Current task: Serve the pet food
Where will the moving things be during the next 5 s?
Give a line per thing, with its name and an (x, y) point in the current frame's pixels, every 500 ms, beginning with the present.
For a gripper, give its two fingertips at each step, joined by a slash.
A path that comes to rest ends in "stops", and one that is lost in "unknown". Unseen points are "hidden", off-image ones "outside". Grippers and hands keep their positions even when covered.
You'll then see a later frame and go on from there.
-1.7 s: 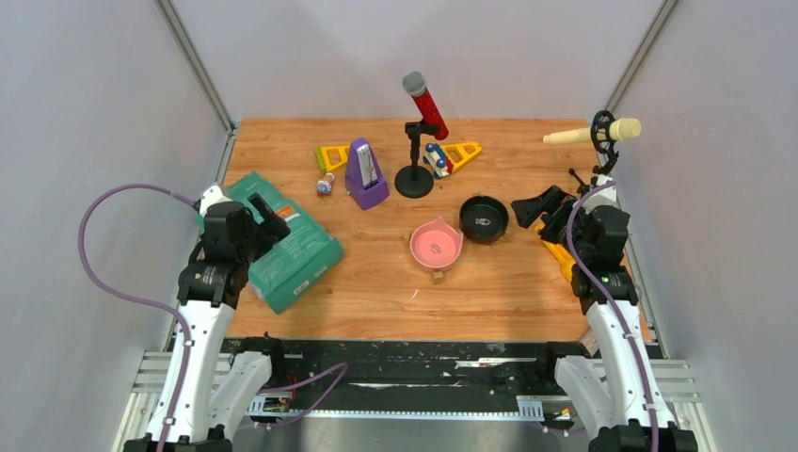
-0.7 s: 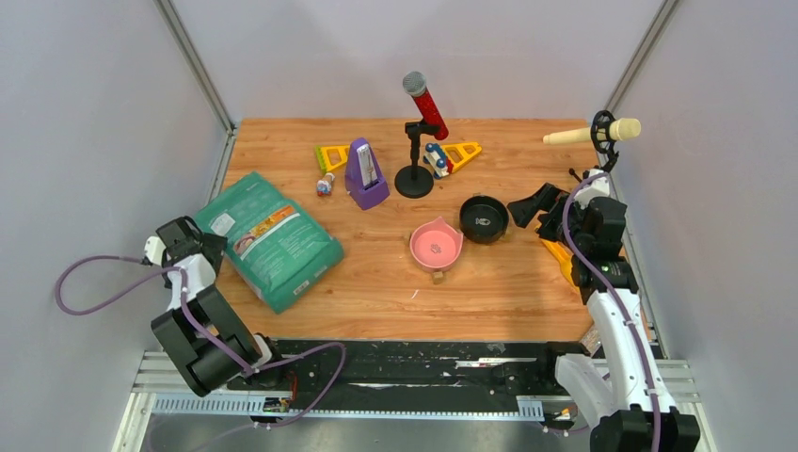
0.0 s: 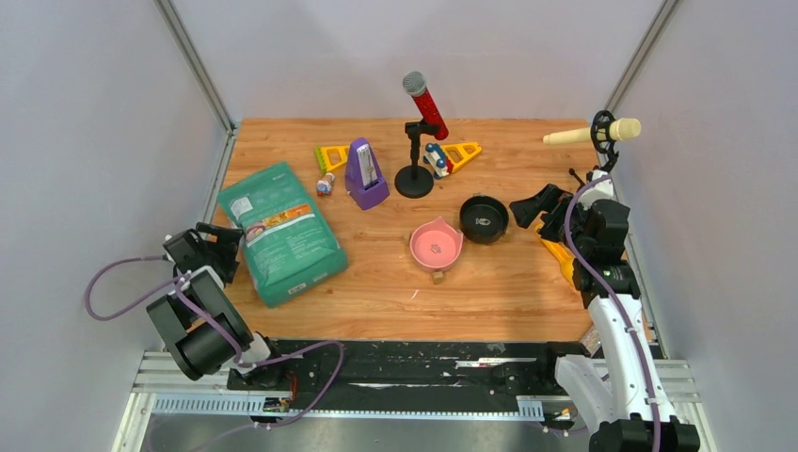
green pet food bag: (283, 234) (295, 233) (306, 235) (313, 244) (326, 253) (342, 256) (349, 257) (363, 260) (386, 271) (398, 276) (403, 277)
pink pet bowl: (436, 246) (436, 246) (436, 246) (436, 246) (436, 246) (436, 246) (436, 246) (436, 246) (448, 252) stops
robot's left gripper: (238, 262)/(244, 233) (254, 263)/(259, 240) (269, 246)/(269, 246) (278, 253)/(278, 253) (299, 251)/(299, 251) (318, 250)/(318, 250) (323, 248)/(323, 248) (341, 250)/(341, 250) (366, 269)/(366, 269) (373, 275)/(373, 275) (382, 281)/(382, 281)
robot's right gripper: (512, 203)/(541, 214) (510, 204)/(539, 214) (509, 205)/(538, 215) (501, 207)/(527, 214) (419, 232)/(437, 221) (352, 203)/(376, 201) (313, 224)/(341, 208) (320, 210)/(351, 194) (374, 185)/(404, 165) (410, 205)/(417, 178) (407, 222)/(407, 217)

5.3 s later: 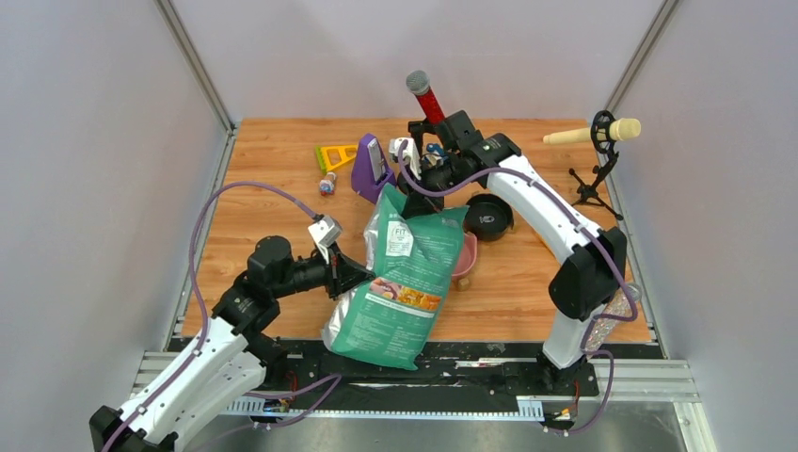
green pet food bag: (400, 277) (388, 270) (388, 256) (388, 243) (387, 233) (385, 230) (383, 226) stops
robot's left gripper: (373, 273)/(373, 273) (345, 248)/(351, 251) (284, 215)/(317, 211) (285, 223)/(317, 220) (303, 229)/(334, 230) (308, 235)/(339, 231) (322, 239)/(352, 235) (308, 236)/(340, 226) (323, 165)/(356, 154) (362, 162)/(385, 157) (369, 178)/(369, 178)
robot's right gripper: (403, 216)/(403, 214) (385, 208)/(385, 206) (369, 212)/(370, 210) (379, 188)/(380, 186) (385, 162)/(386, 160) (347, 147)/(373, 129) (384, 144)/(424, 115) (439, 171)/(478, 160) (408, 220)/(430, 201) (400, 225)/(420, 205) (405, 217)/(431, 204)

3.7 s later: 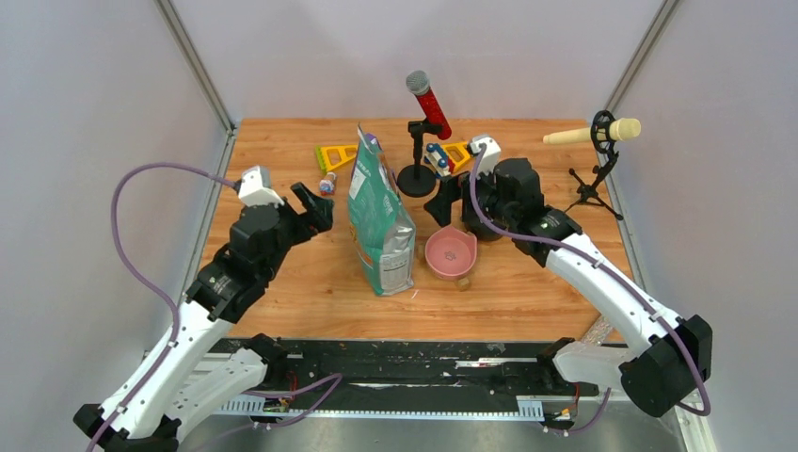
robot's left gripper: (299, 213)/(331, 201) (345, 160)/(378, 150) (363, 165)/(380, 162) (374, 180)/(374, 180) (380, 198)/(380, 198) (382, 202)/(382, 202) (382, 207)/(382, 207) (382, 211)/(383, 212) (340, 198)/(367, 204) (339, 164)/(371, 159) (358, 156)/(368, 154)
robot's right gripper: (425, 205)/(457, 191) (401, 224)/(422, 205) (401, 223)/(422, 204) (405, 208)/(434, 196) (387, 178)/(409, 165) (364, 177)/(382, 165) (355, 178)/(368, 172) (363, 178)/(364, 178) (366, 173)/(367, 173) (364, 178)/(365, 177) (361, 181)/(364, 178)

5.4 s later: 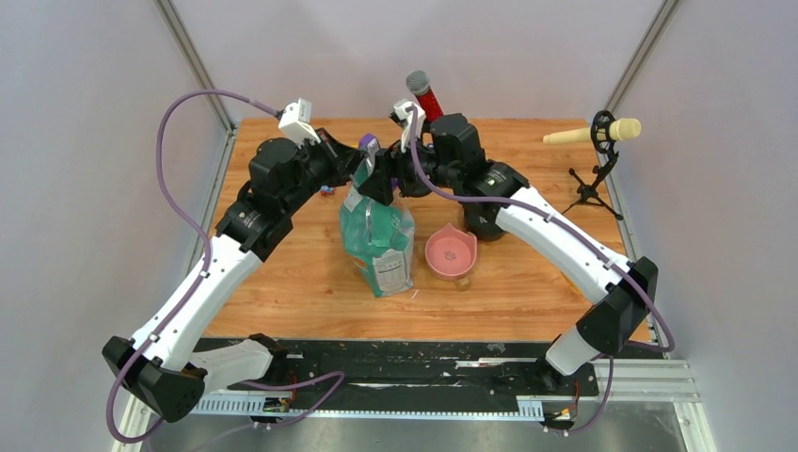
robot's left gripper: (365, 152)/(365, 152) (363, 151)/(363, 151) (363, 149)/(363, 149) (356, 156)/(356, 156) (370, 181)/(376, 182) (355, 189)/(365, 190) (367, 190)/(370, 190) (362, 192)/(365, 192) (366, 194)/(368, 194) (371, 192)/(371, 192) (373, 192)/(373, 192)
robot's right gripper: (359, 189)/(380, 172) (372, 166)/(401, 150) (367, 163)/(399, 149) (374, 158)/(407, 144) (384, 168)/(417, 153) (382, 181)/(413, 163) (374, 192)/(403, 173) (374, 196)/(402, 176) (371, 199)/(398, 179) (374, 194)/(402, 175) (380, 183)/(411, 167)

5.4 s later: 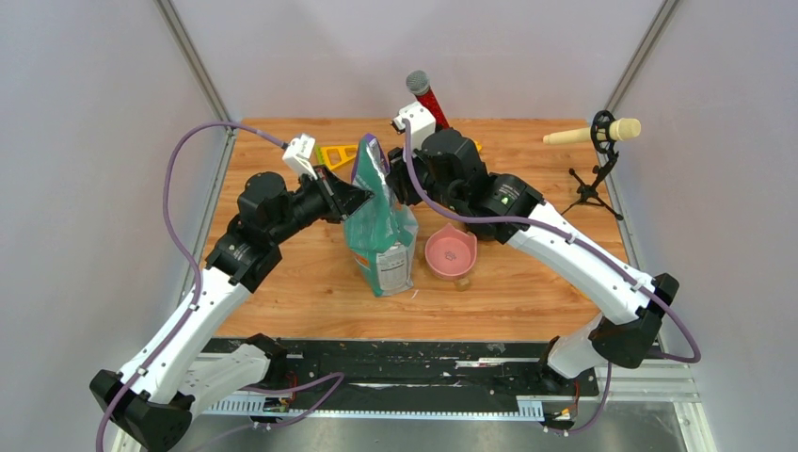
robot's left gripper: (373, 192)/(373, 192) (361, 178)/(372, 177) (367, 176)/(377, 173) (375, 172)/(375, 172) (373, 174)/(373, 174) (369, 177)/(369, 177) (370, 181)/(370, 181) (364, 184)/(370, 183) (360, 189)/(371, 188) (361, 197)/(374, 196) (362, 198)/(375, 197)
robot's right gripper: (389, 179)/(397, 174) (382, 183)/(383, 182) (382, 184)/(383, 183) (381, 184)/(383, 183) (375, 186)/(391, 180) (380, 182)/(397, 174) (381, 182)/(397, 175) (376, 189)/(377, 188) (368, 199)/(369, 199) (372, 205)/(372, 205) (376, 203)/(377, 203)

